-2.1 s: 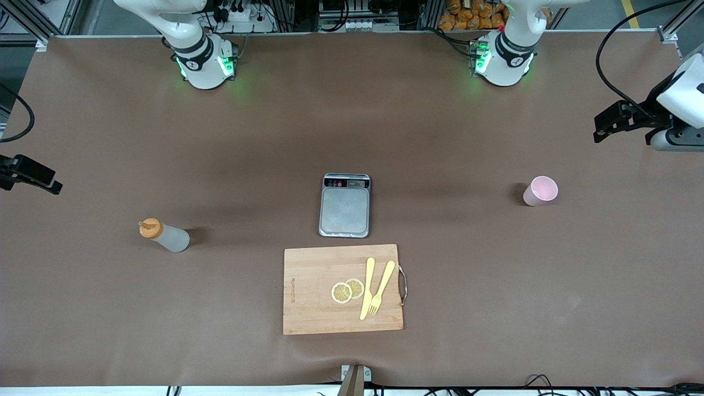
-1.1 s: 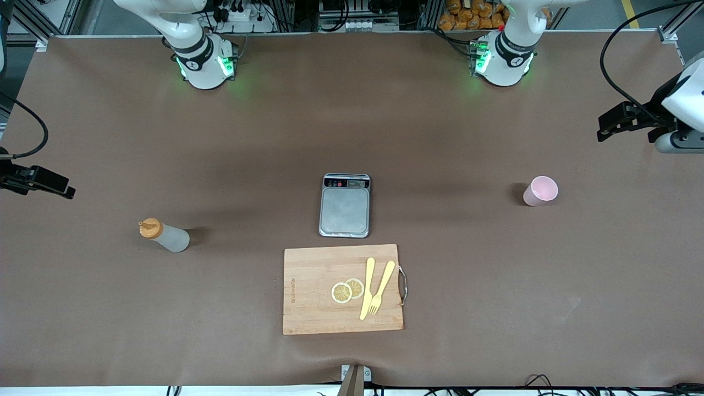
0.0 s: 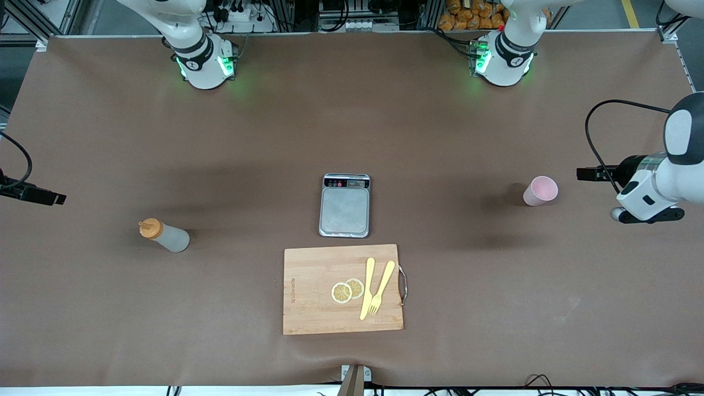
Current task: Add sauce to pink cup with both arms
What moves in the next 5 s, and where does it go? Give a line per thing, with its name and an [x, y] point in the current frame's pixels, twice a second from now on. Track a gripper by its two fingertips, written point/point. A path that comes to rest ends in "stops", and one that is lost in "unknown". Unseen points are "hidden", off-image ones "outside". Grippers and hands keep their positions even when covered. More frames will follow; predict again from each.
pink cup: [540, 191] [540, 191] [540, 191] [540, 191] [540, 191] [541, 192] [543, 195] [542, 199] [515, 200] [462, 194] [413, 188]
robot's left gripper: [580, 172]/[617, 169] [582, 179]/[614, 173] [570, 186]/[599, 180] [558, 191]/[587, 185] [543, 191]/[572, 188] [546, 192]/[558, 191] [553, 195]/[555, 195] [558, 198]/[560, 198] [531, 199]/[533, 199] [473, 192]/[474, 192] [422, 184]/[424, 184]
robot's right gripper: [28, 188]/[63, 199] [36, 188]/[64, 207] [57, 192]/[71, 215] [88, 200]/[90, 230] [113, 217]/[108, 247] [138, 223]/[132, 253] [160, 226]/[155, 256] [169, 225]/[166, 254] [171, 223]/[170, 252] [178, 226]/[178, 245] [177, 228]/[177, 245]

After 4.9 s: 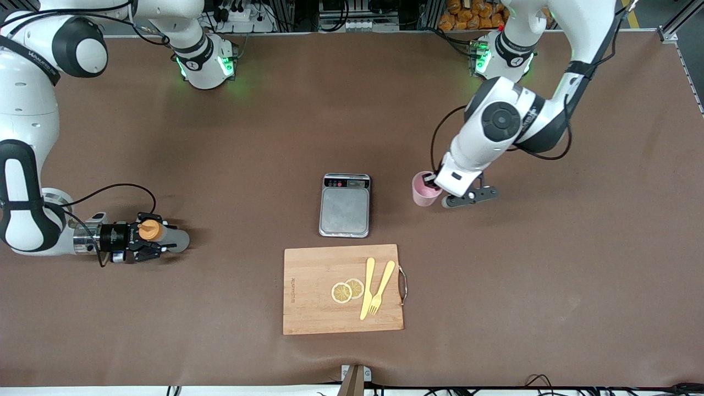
pink cup: [426, 189] [378, 186] [356, 200] [351, 204] [344, 204] stops
sauce bottle with orange cap: [165, 235] [164, 237] [168, 239] [171, 239] [175, 239] [180, 238] [189, 236] [202, 233] [225, 227] [249, 220] [272, 208]
robot's left gripper: [436, 187]/[437, 186] [388, 183]/[390, 182] [364, 197]/[365, 196] [362, 200]/[364, 200] [354, 199]/[356, 199] [348, 204]/[361, 202] [341, 210]/[372, 204] [379, 211]/[411, 202] [455, 216]/[490, 207] [498, 205]/[537, 199] [551, 179]/[594, 177]
robot's right gripper: [178, 228]/[177, 244] [177, 230]/[177, 246] [182, 230]/[182, 246] [185, 229]/[187, 245] [189, 230]/[191, 244] [193, 228]/[197, 244] [201, 228]/[204, 241] [205, 227]/[208, 238] [231, 219]/[233, 230] [252, 210]/[254, 221] [272, 200]/[274, 209]

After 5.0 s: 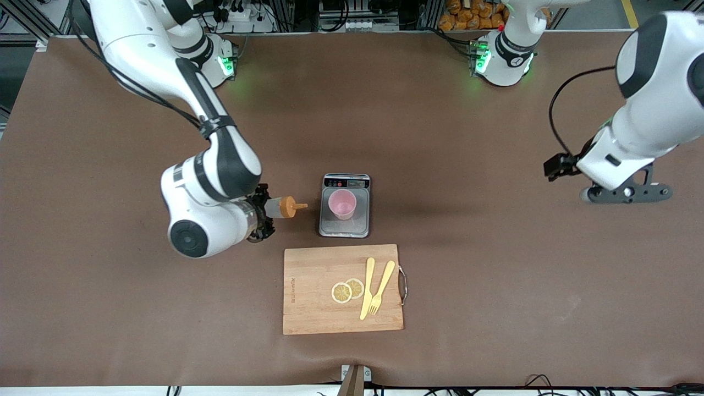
sauce bottle with orange cap: [273, 208] [285, 202] [283, 204] [286, 202] [291, 199] [292, 198] [292, 198] [274, 207] [226, 216] [146, 216] [120, 213]
robot's left gripper: [551, 178]/[595, 176] [569, 145]/[614, 145] [576, 136]/[623, 137] [577, 135]/[623, 135] [574, 134]/[620, 134] [574, 133]/[619, 133] stops
robot's right gripper: [272, 199]/[274, 209] [280, 194]/[281, 203] [278, 194]/[277, 204] [281, 193]/[279, 202] [286, 189]/[285, 198] [287, 188]/[286, 197] [285, 189]/[284, 198] [275, 198]/[274, 208] [232, 203]/[233, 214] [166, 207]/[168, 217] [143, 206]/[145, 216]

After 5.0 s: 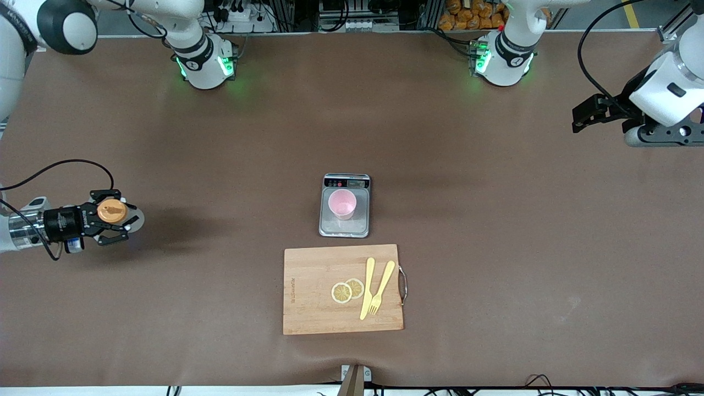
sauce bottle with orange cap: [120, 213] [130, 216] [140, 217] [145, 218] stops
robot's left gripper: [576, 129]/[622, 129] [575, 127]/[621, 127] [576, 125]/[623, 127] [589, 124]/[636, 125] [597, 123]/[644, 125] [598, 122]/[646, 124] stops
robot's right gripper: [143, 206]/[145, 216] [152, 209]/[152, 218] [157, 209]/[157, 218] [158, 205]/[158, 222] [134, 205]/[134, 233] [89, 200]/[89, 229] [70, 196]/[79, 224] [90, 177]/[112, 200] [71, 160]/[108, 174] [36, 136]/[76, 147] [25, 135]/[66, 145]

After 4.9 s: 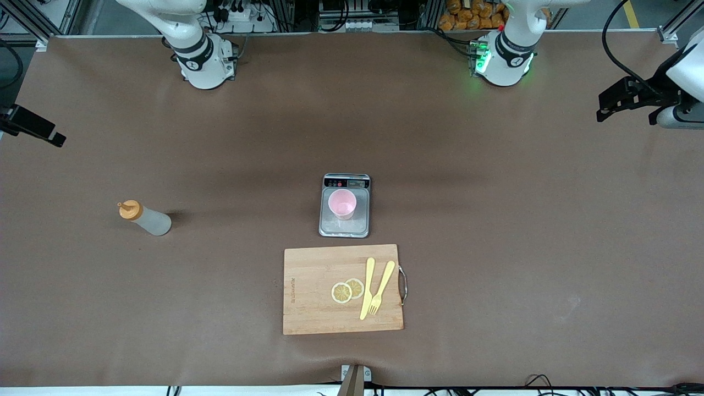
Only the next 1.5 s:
robot's right gripper: [21, 132]/[62, 142] [31, 144]/[72, 152] [40, 145]/[84, 152] [40, 146]/[84, 154]

